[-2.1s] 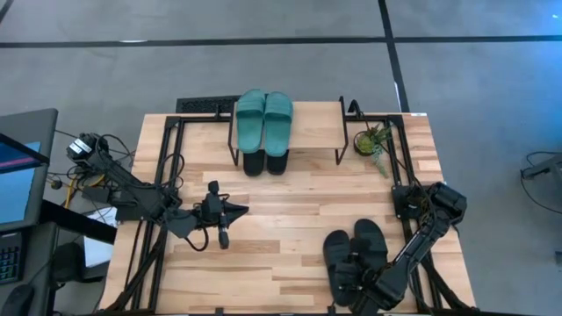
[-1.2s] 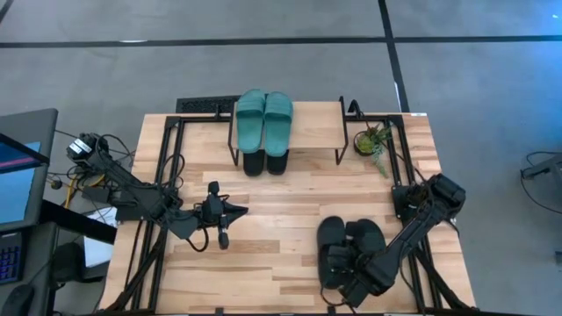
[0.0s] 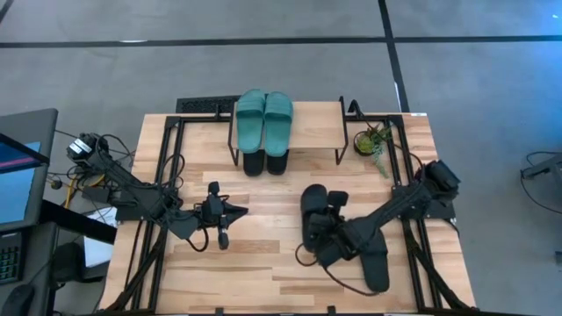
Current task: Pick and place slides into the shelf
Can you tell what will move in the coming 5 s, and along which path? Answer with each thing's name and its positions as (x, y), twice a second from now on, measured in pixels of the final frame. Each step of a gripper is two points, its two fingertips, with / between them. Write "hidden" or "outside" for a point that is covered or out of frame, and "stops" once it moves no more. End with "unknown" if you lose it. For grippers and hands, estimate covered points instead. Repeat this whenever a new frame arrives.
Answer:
black slide sandal: (315, 219) (308, 209) (302, 198) stops
robot's right gripper: (318, 208)/(318, 208) (311, 196)/(311, 196) (304, 184)/(304, 184) (299, 183)/(299, 183) (299, 186)/(299, 186) (299, 187)/(299, 185) (298, 190)/(299, 187) (297, 205)/(297, 201) (297, 238)/(296, 233) stops

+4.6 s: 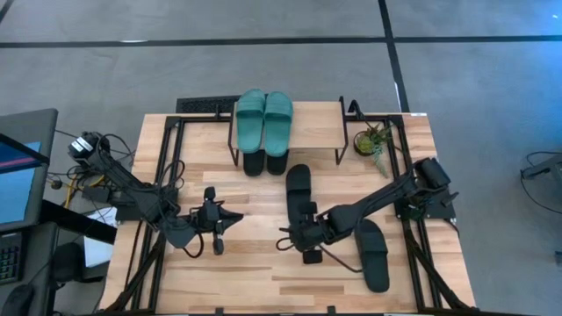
black slide sandal: (299, 195) (299, 195) (299, 193) (299, 184) (300, 173) (302, 160) (302, 158) (302, 157) (302, 157) (302, 152) (302, 147)
robot's right gripper: (297, 235)/(297, 235) (297, 232)/(297, 232) (296, 230)/(296, 230) (296, 219)/(296, 219) (297, 206)/(297, 206) (300, 194)/(300, 194) (299, 190)/(299, 190) (301, 205)/(301, 205) (306, 194)/(306, 194) (308, 183)/(308, 183) (306, 176)/(306, 176)

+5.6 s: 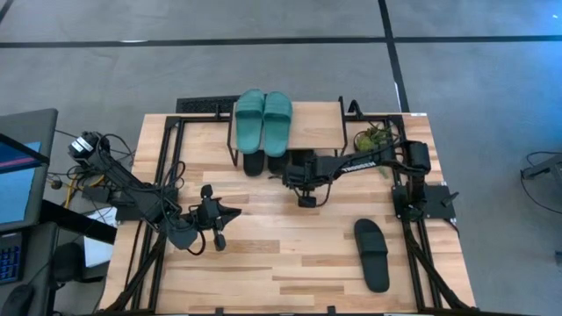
black slide sandal: (371, 255) (371, 255) (371, 255) (371, 255) (371, 255) (371, 255) (371, 255) (371, 254) (368, 252) (364, 249) (359, 246)
robot's right gripper: (302, 183)/(302, 183) (301, 200)/(301, 200) (335, 228)/(335, 228) (364, 255)/(364, 255) (376, 258)/(378, 252) (379, 255)/(381, 249) (377, 255)/(379, 249) (377, 250)/(378, 244) (372, 248)/(373, 245) (368, 239)/(368, 239) (362, 233)/(362, 233)

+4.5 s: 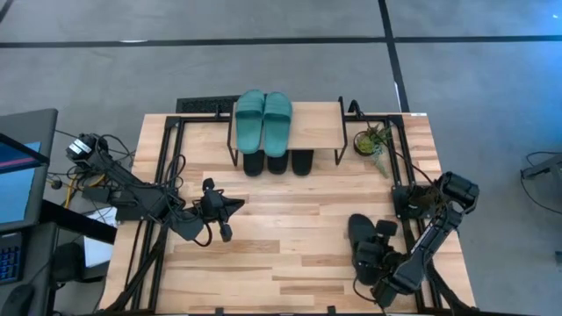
black slide sandal: (364, 249) (359, 246) (343, 230) (326, 213) (322, 202) (324, 191) (325, 182) stops
robot's right gripper: (368, 239)/(368, 239) (362, 233)/(362, 233) (346, 216)/(346, 216) (328, 198)/(328, 198) (327, 190)/(327, 190) (330, 180)/(330, 180) (325, 170)/(325, 170) (323, 166)/(323, 166) (323, 169)/(323, 165) (321, 172)/(322, 167) (320, 180)/(322, 171)

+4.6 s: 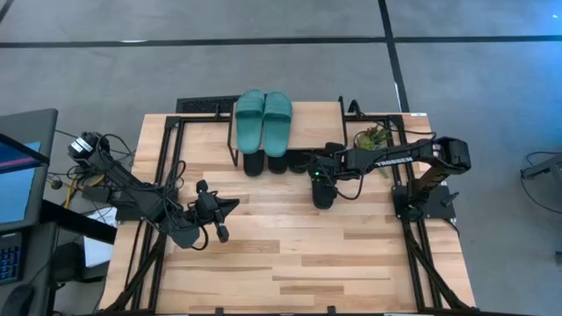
robot's right gripper: (321, 173)/(322, 167) (321, 183)/(322, 173) (322, 211)/(322, 202) (322, 213)/(322, 212) stops

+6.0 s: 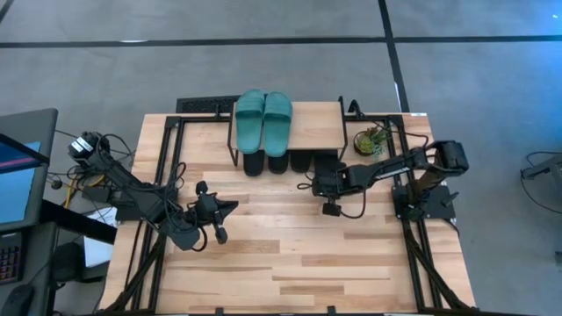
black slide sandal: (326, 159) (326, 153) (327, 147) stops
robot's left gripper: (239, 202)/(240, 203) (239, 201)/(239, 202) (238, 199)/(239, 200) (238, 199)/(239, 200) (238, 200)/(239, 201) (238, 200)/(239, 201) (238, 199)/(238, 200) (238, 199)/(238, 200) (237, 199)/(238, 200) (240, 205)/(241, 205) (242, 188)/(242, 189)
robot's right gripper: (325, 189)/(325, 189) (327, 177)/(327, 177) (327, 173)/(327, 173) (325, 175)/(325, 175) (326, 180)/(326, 180) (326, 177)/(326, 177) (327, 176)/(327, 176) (325, 172)/(325, 172) (323, 175)/(323, 175) (321, 201)/(321, 201) (322, 213)/(322, 213)

